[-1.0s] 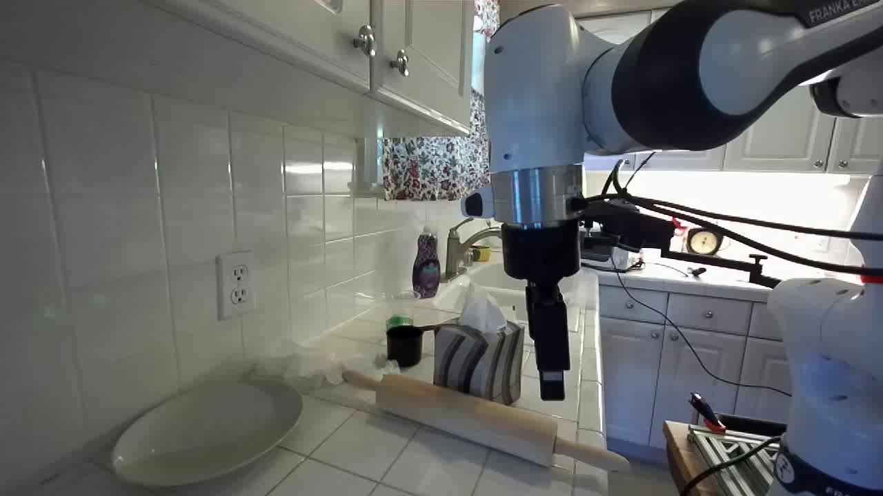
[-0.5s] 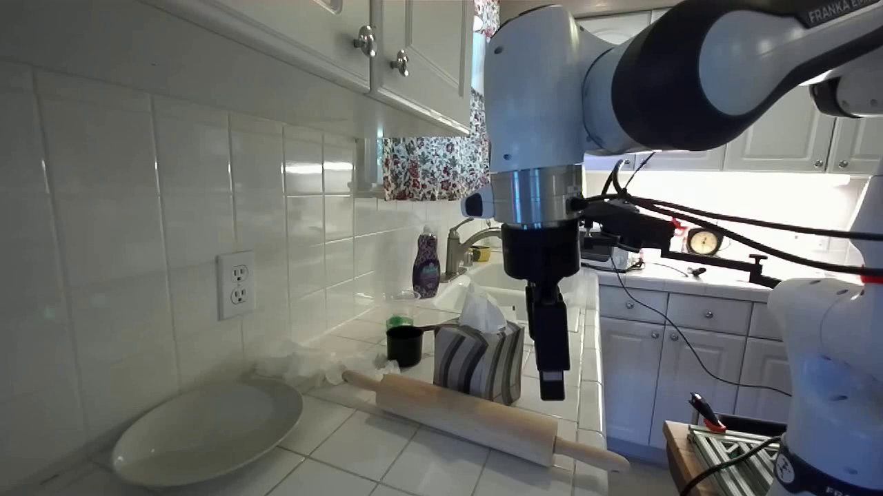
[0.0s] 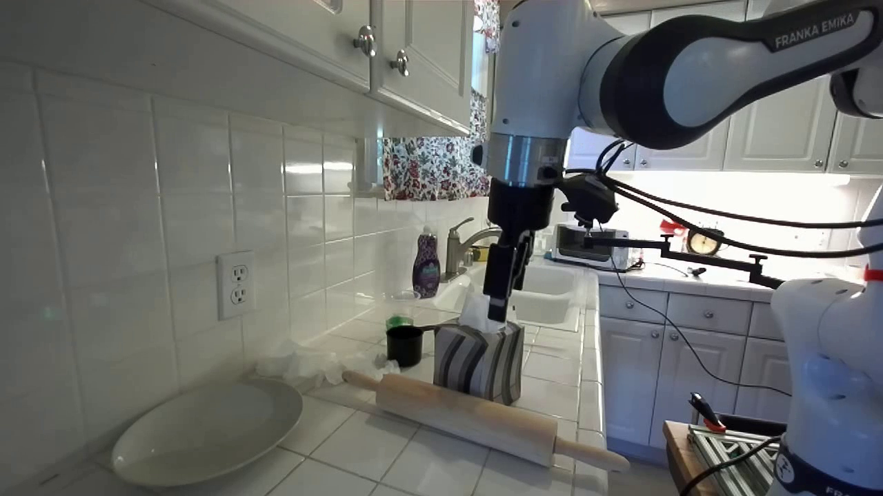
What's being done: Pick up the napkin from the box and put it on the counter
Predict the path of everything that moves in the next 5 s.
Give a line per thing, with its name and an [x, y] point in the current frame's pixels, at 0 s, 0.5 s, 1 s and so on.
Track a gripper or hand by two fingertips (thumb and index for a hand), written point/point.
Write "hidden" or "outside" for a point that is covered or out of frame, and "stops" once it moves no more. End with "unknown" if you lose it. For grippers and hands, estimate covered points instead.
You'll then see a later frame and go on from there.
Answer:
white napkin: [480, 311] [480, 311] [480, 311] [481, 312] [484, 312] [486, 313] [491, 299] [496, 285] [498, 274] [501, 269] [509, 267]
striped tissue box: [479, 362] [479, 362] [479, 362] [479, 363] [479, 366] [479, 370] [478, 375] stops
wooden rolling pin: [468, 419] [468, 419] [468, 419] [467, 419] [465, 422] [463, 425] [457, 435] [447, 446] stops
gripper: [512, 288]/[496, 317] [491, 264]/[470, 286] [487, 268]/[465, 287] [468, 289]/[452, 300] [469, 318]/[467, 320] [478, 296]/[477, 297] [481, 255]/[481, 255] [493, 230]/[493, 230] [504, 204]/[503, 204] [515, 195]/[515, 195] [530, 196]/[529, 196]

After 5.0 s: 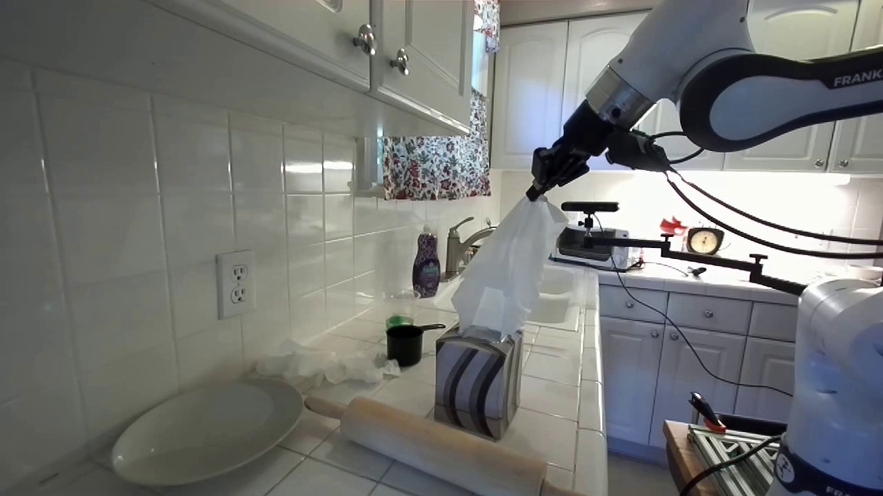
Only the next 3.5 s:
white napkin: [509, 267] [518, 265] [526, 262] [537, 262] [548, 264] [549, 288] [536, 339] [527, 373]
human hand: outside [865, 222]/[873, 233] [853, 219]/[858, 234] [847, 219]/[850, 236] [849, 223]/[850, 239] [851, 225]/[851, 240] stops
gripper: [530, 196]/[529, 196] [540, 203]/[539, 203] [547, 208]/[546, 208] [553, 210]/[553, 210] [557, 210]/[556, 210] [553, 213]/[547, 210] [559, 222]/[537, 208] [582, 233]/[552, 216]

